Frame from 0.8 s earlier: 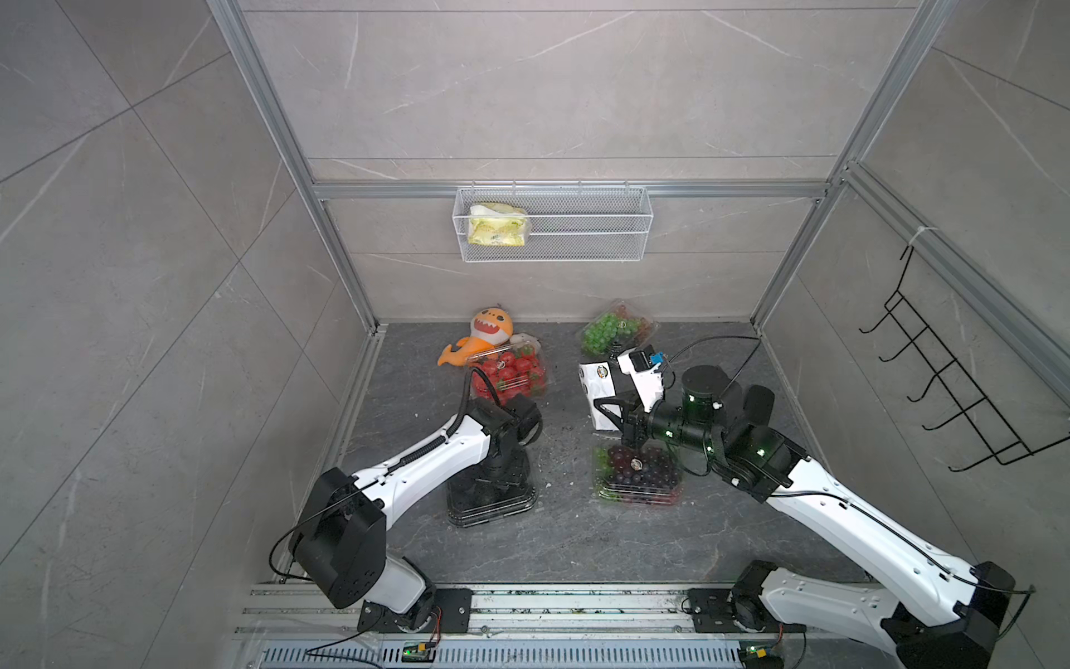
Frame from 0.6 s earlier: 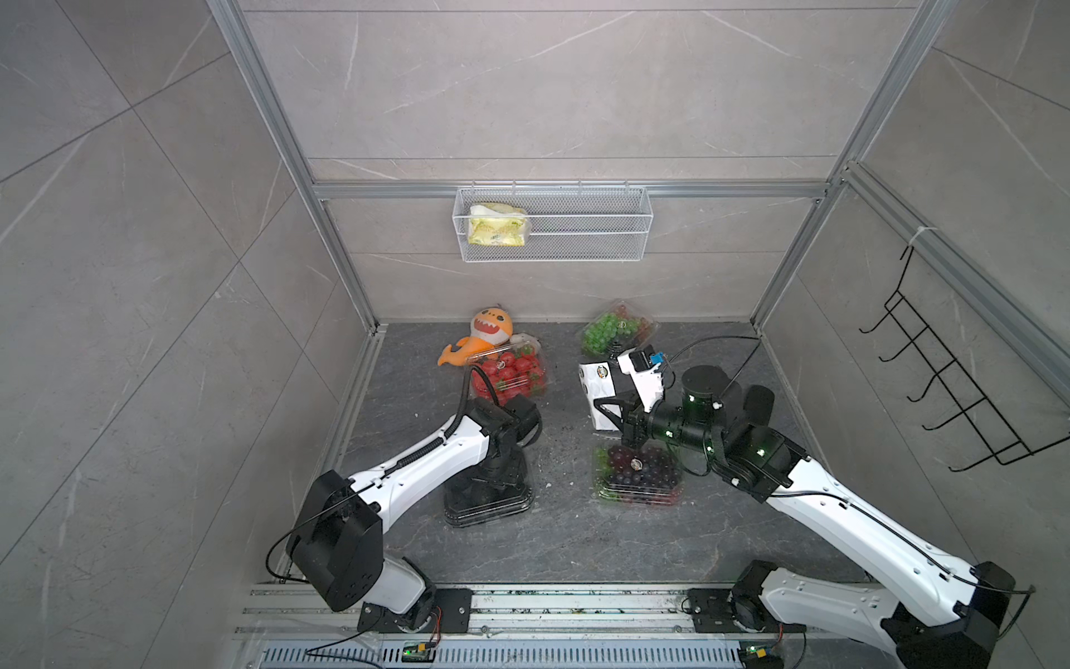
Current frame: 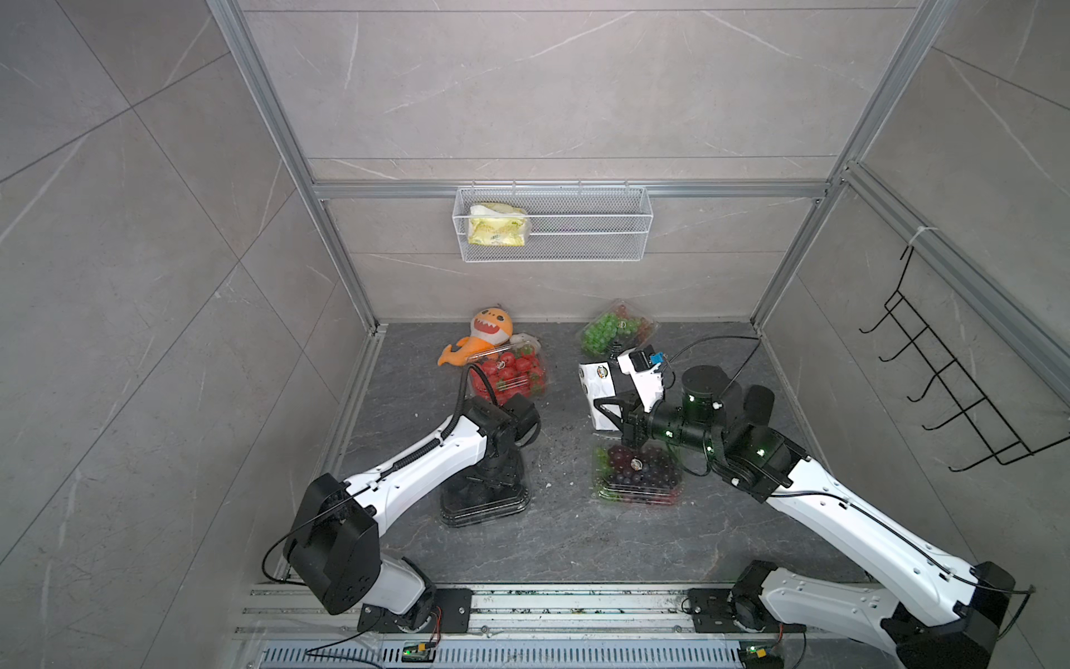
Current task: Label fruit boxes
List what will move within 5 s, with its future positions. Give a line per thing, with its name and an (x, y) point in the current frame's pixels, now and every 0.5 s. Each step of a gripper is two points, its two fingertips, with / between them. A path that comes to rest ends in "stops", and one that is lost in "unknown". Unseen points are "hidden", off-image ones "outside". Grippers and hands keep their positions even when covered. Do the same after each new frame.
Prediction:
white sticker sheet: (600, 396) (600, 396) (600, 396) (600, 396) (600, 396) (600, 396) (602, 395) (612, 388) (640, 383) (634, 405) (634, 405)
robot's left gripper: (484, 478)/(490, 479) (475, 478)/(481, 479) (481, 483)/(487, 484) (484, 482)/(489, 483) (487, 484)/(498, 484) (491, 484)/(503, 485) (482, 482)/(493, 482) (459, 460)/(480, 457) (410, 433)/(444, 416) (370, 434)/(405, 403) (386, 424)/(425, 409)
robot's right gripper: (595, 402)/(595, 401) (595, 402)/(595, 401) (595, 402)/(595, 401) (595, 402)/(595, 401) (595, 402)/(595, 401) (595, 402)/(595, 401) (595, 402)/(595, 401) (605, 392)/(606, 392) (633, 385)/(633, 385) (633, 379)/(663, 393) (674, 389)/(716, 395)

